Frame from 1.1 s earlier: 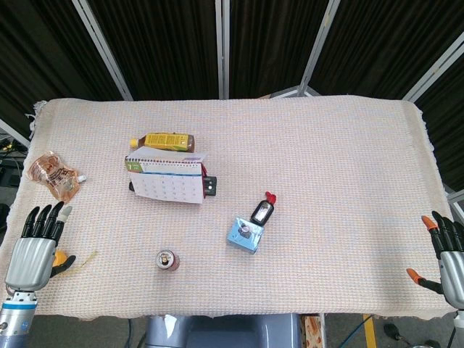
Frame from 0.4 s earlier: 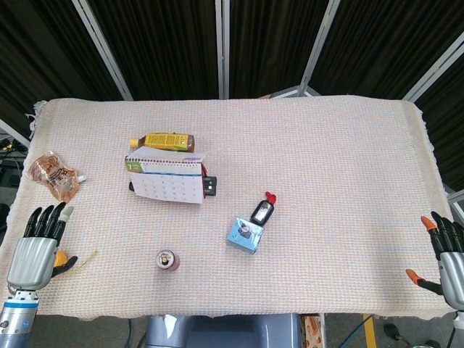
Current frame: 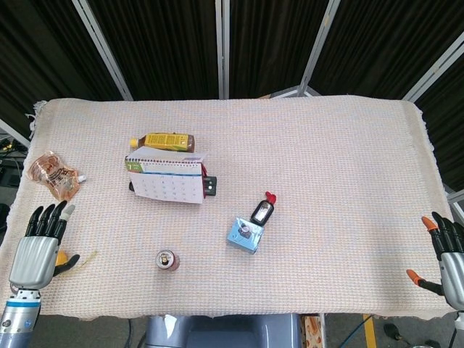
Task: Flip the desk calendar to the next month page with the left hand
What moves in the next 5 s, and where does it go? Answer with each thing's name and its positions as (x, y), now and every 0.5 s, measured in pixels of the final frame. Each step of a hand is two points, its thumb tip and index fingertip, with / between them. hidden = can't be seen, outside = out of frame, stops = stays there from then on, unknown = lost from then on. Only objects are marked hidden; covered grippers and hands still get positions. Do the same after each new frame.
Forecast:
white spiral desk calendar: (166, 175) (166, 175) (166, 175) (166, 175) (166, 178) (166, 177) (164, 170) (163, 160) (166, 157) (167, 162) (167, 161)
left robot hand: (78, 255)/(73, 206) (70, 221)/(67, 198) (93, 214)/(99, 191) (113, 212)/(119, 192) (128, 211)/(134, 190) (139, 206)/(145, 187) (140, 193)/(146, 169) (136, 181)/(142, 146) (133, 185)/(136, 144) (131, 187)/(135, 146) (120, 193)/(122, 146)

